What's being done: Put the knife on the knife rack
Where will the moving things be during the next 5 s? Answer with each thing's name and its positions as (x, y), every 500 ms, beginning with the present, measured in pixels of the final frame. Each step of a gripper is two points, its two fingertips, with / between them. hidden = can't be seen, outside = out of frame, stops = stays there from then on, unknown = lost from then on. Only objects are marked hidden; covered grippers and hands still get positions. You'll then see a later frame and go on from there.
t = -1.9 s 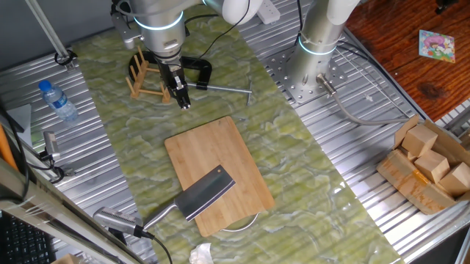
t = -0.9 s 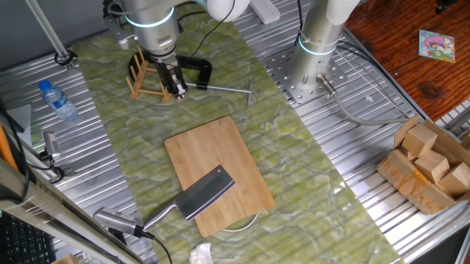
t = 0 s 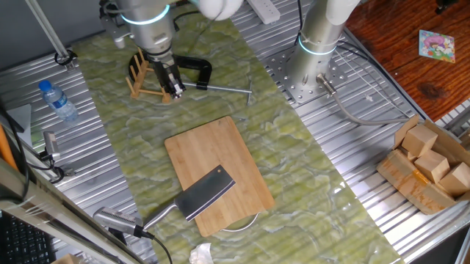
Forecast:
gripper: (179, 99)/(179, 99) (168, 109)/(168, 109) (170, 131)/(170, 131) (179, 145)/(179, 145) (180, 146)/(180, 146) (169, 146)/(169, 146) (162, 159)/(162, 159) (163, 161)/(163, 161) stops

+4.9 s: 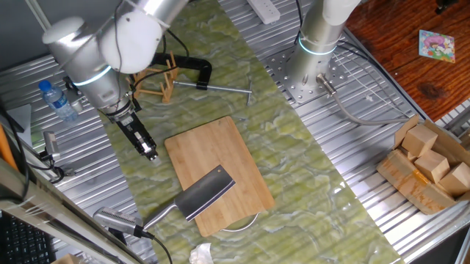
gripper: (163, 162)/(163, 162) (164, 163)/(164, 163) (164, 171)/(164, 171) (165, 177)/(164, 175) (168, 183)/(167, 181) (172, 187)/(171, 184) (176, 190)/(175, 188) (177, 195)/(176, 192) (179, 195)/(178, 192) stops

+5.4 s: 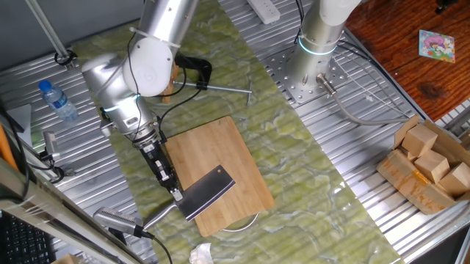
steel cleaver knife: (198, 197) (198, 197) (198, 197) (198, 197) (198, 197) (199, 197) (197, 194) (195, 189) (193, 183) (191, 177) (189, 171)
gripper: (185, 197)/(184, 194) (185, 198)/(184, 195) (186, 200)/(185, 197) (187, 200)/(186, 197) (187, 200)/(186, 198) (185, 200)/(185, 198) (184, 196)/(183, 194) (183, 191)/(182, 190) (183, 187)/(182, 186) (183, 181)/(182, 181) (182, 174)/(182, 174)

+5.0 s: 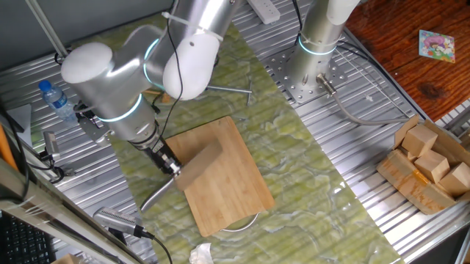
steel cleaver knife: (189, 171) (185, 154) (181, 143) (181, 134) (182, 132) (181, 129) (181, 126) (179, 118) (174, 100) (166, 81) (164, 78)
gripper: (182, 174)/(182, 174) (180, 161)/(180, 161) (181, 143)/(181, 143) (185, 129)/(185, 129) (185, 130)/(184, 130) (185, 130)/(185, 130) (185, 130)/(185, 130) (184, 116)/(184, 116) (177, 99)/(177, 99) (173, 84)/(173, 84) (172, 82)/(172, 82)

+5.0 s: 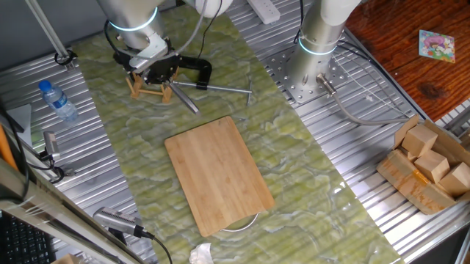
steel cleaver knife: (164, 78) (164, 80) (163, 79) (161, 71) (157, 60) (154, 51) stops
gripper: (172, 82)/(172, 82) (172, 82)/(172, 82) (172, 82)/(172, 82) (169, 74)/(169, 74) (167, 60)/(166, 60) (164, 49)/(164, 50) (164, 46)/(164, 46) (166, 47)/(166, 47) stops

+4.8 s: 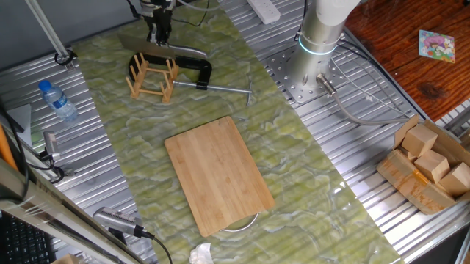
steel cleaver knife: (155, 48) (154, 50) (155, 53) (156, 55) (156, 57) (157, 60) stops
gripper: (169, 47)/(169, 47) (169, 49)/(169, 49) (170, 52)/(170, 52) (171, 53)/(171, 54) (171, 55)/(171, 56) (171, 59)/(171, 59) stops

